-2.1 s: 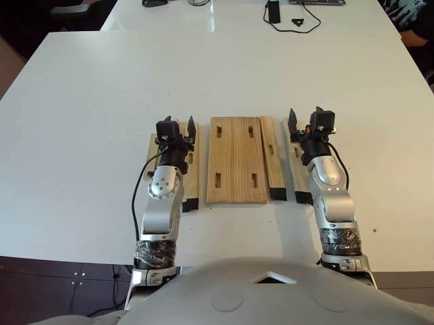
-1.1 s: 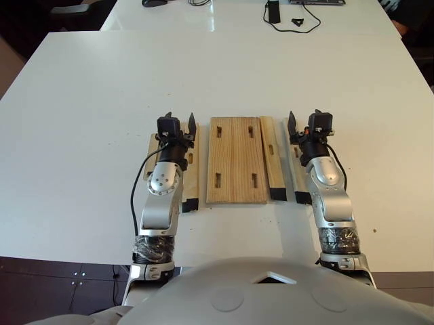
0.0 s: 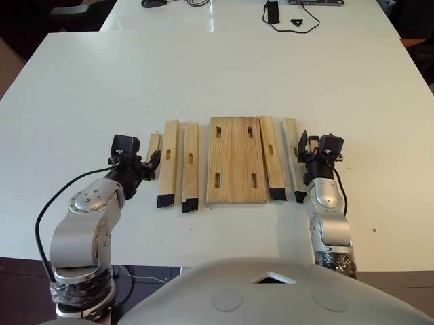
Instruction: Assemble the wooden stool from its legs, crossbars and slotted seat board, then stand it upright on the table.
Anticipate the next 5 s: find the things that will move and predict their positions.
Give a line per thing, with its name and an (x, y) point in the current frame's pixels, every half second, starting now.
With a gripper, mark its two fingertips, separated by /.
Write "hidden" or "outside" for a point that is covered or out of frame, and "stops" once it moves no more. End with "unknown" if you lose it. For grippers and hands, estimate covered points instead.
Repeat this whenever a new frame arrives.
short wooden crossbar: (152, 156) (152, 156) (146, 154) (149, 82) (211, 89) (274, 113) (283, 118) (303, 105) (310, 124) (316, 143) (316, 148)
left gripper: (136, 150)/(159, 150) (138, 167)/(160, 170) (134, 160)/(149, 162) (138, 93)/(153, 97) (193, 99)/(203, 111) (248, 120)/(253, 139) (247, 120)/(253, 141) (229, 103)/(241, 124) (225, 113)/(238, 133) (222, 123)/(235, 141) (222, 126)/(234, 144)
right gripper: (305, 130)/(330, 133) (311, 126)/(336, 131) (311, 125)/(336, 128) (307, 84)/(332, 82) (291, 92)/(301, 76) (276, 111)/(271, 83) (280, 117)/(278, 98) (296, 105)/(298, 89) (302, 127)/(302, 111) (309, 149)/(307, 134) (308, 154)/(307, 139)

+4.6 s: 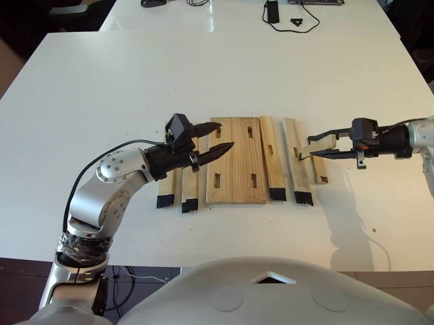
short wooden crossbar: (317, 147) (315, 148) (312, 149) (307, 147) (299, 145) (296, 144) (301, 141) (305, 138) (308, 136) (308, 137) (303, 134)
left gripper: (222, 125)/(234, 143) (222, 126)/(234, 144) (223, 129)/(236, 147) (228, 133)/(240, 152) (233, 142)/(244, 161) (233, 146)/(244, 164) (232, 145)/(243, 163) (231, 144)/(242, 162) (230, 144)/(241, 163) (229, 147)/(240, 165) (229, 148)/(240, 165)
right gripper: (310, 153)/(308, 138) (307, 154)/(307, 140) (304, 155)/(304, 141) (298, 152)/(297, 140) (288, 151)/(287, 140) (286, 148)/(285, 137) (289, 112)/(293, 99) (292, 75)/(300, 60) (293, 65)/(303, 47) (292, 93)/(301, 72) (281, 181)/(285, 164)

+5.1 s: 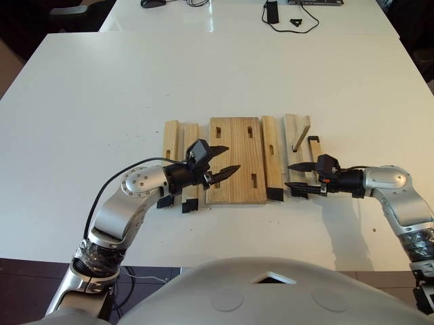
wooden leg with black tip: (295, 156) (299, 154) (299, 154) (299, 143) (299, 114) (284, 84) (259, 90) (255, 128) (239, 126) (210, 132) (187, 147)
short wooden crossbar: (302, 133) (309, 132) (309, 132) (314, 120) (325, 91) (347, 66) (354, 70) (339, 101) (318, 98) (276, 112) (242, 142)
left gripper: (229, 148)/(241, 166) (226, 153)/(238, 169) (223, 155)/(235, 171) (218, 149)/(231, 163) (210, 131)/(225, 142) (226, 111)/(241, 127) (262, 103)/(275, 132) (268, 116)/(278, 144) (254, 113)/(262, 136) (222, 121)/(228, 144) (198, 139)/(200, 162)
right gripper: (284, 183)/(288, 167) (305, 156)/(309, 138) (297, 163)/(310, 150) (293, 158)/(311, 149) (294, 134)/(314, 126) (296, 129)/(312, 114) (291, 153)/(298, 126) (284, 172)/(289, 144) (279, 170)/(283, 143) (284, 154)/(289, 133) (291, 144)/(298, 129)

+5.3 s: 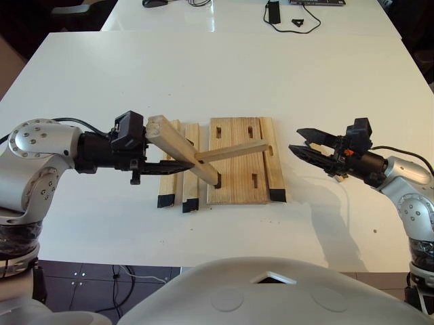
wooden leg with black tip: (169, 163) (169, 163) (169, 163) (169, 163) (169, 163) (169, 163) (169, 162) (169, 160) (218, 126) (279, 83) (317, 67)
wooden leg with black tip: (184, 150) (189, 154) (194, 157) (199, 156) stops
short wooden crossbar: (232, 151) (238, 160) (240, 164) (244, 160) stops
left gripper: (194, 144)/(195, 165) (201, 148)/(200, 170) (205, 154)/(204, 175) (195, 163)/(198, 185) (167, 169)/(176, 184) (163, 168)/(178, 176) (161, 170)/(175, 176) (156, 170)/(169, 177) (180, 145)/(194, 164) (213, 112)/(226, 147) (231, 97)/(244, 139)
right gripper: (289, 146)/(297, 131) (287, 148)/(295, 132) (281, 151)/(290, 135) (283, 154)/(292, 139) (288, 159)/(298, 144) (288, 160)/(299, 145) (288, 160)/(298, 146) (286, 162)/(298, 147) (303, 133)/(311, 115) (325, 98)/(327, 75) (321, 93)/(317, 57)

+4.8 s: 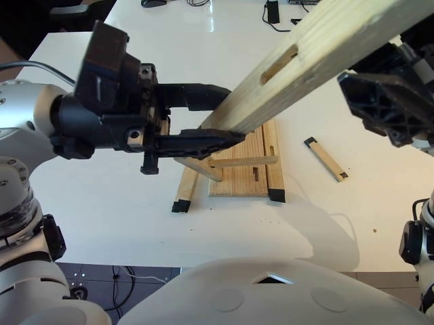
wooden leg with black tip: (315, 58) (319, 81) (319, 91) (324, 97) (330, 103) (327, 118) (312, 145) (304, 148) (291, 147) (286, 147) (287, 147)
left gripper: (232, 93)/(245, 137) (229, 103)/(241, 142) (231, 108)/(241, 147) (209, 115)/(217, 148) (187, 122)/(192, 150) (177, 132)/(182, 157) (187, 147)/(191, 172) (192, 155)/(198, 180) (200, 165)/(207, 186) (203, 166)/(209, 188) (176, 128)/(179, 150)
right gripper: (338, 77)/(337, 51) (297, 118)/(286, 66) (287, 125)/(288, 95) (295, 127)/(296, 102) (304, 128)/(303, 109) (304, 139)/(304, 123) (294, 164)/(295, 148) (289, 166)/(289, 150) (279, 165)/(278, 149) (274, 165)/(273, 149) (273, 167)/(273, 150)

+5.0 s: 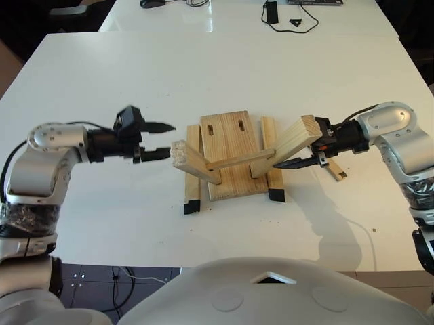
wooden leg with black tip: (193, 169) (193, 169) (193, 169) (193, 169) (195, 169) (195, 169) (195, 169) (195, 169) (194, 167) (191, 163) (189, 159)
wooden leg with black tip: (273, 159) (273, 159) (273, 159) (273, 159) (273, 159) (275, 159) (275, 159) (275, 159) (279, 158) (289, 155) (300, 152)
wooden leg with black tip: (195, 162) (189, 166) (191, 166) (189, 165) (193, 163) (203, 156) (203, 157) (201, 156) stops
left gripper: (176, 128)/(179, 150) (252, 123)/(252, 140) (258, 144)/(257, 160) (254, 126)/(255, 139) (167, 158)/(167, 177) (205, 158)/(207, 180) (209, 162)/(211, 183) (210, 168)/(212, 189) (205, 171)/(207, 193) (194, 166)/(199, 188) (184, 160)/(190, 184)
right gripper: (273, 167)/(273, 150) (267, 167)/(267, 150) (266, 168)/(266, 152) (265, 168)/(265, 152) (267, 169)/(269, 153) (274, 167)/(273, 151) (273, 167)/(272, 151) (271, 167)/(270, 150) (273, 165)/(274, 147) (284, 161)/(287, 143) (295, 157)/(300, 140)

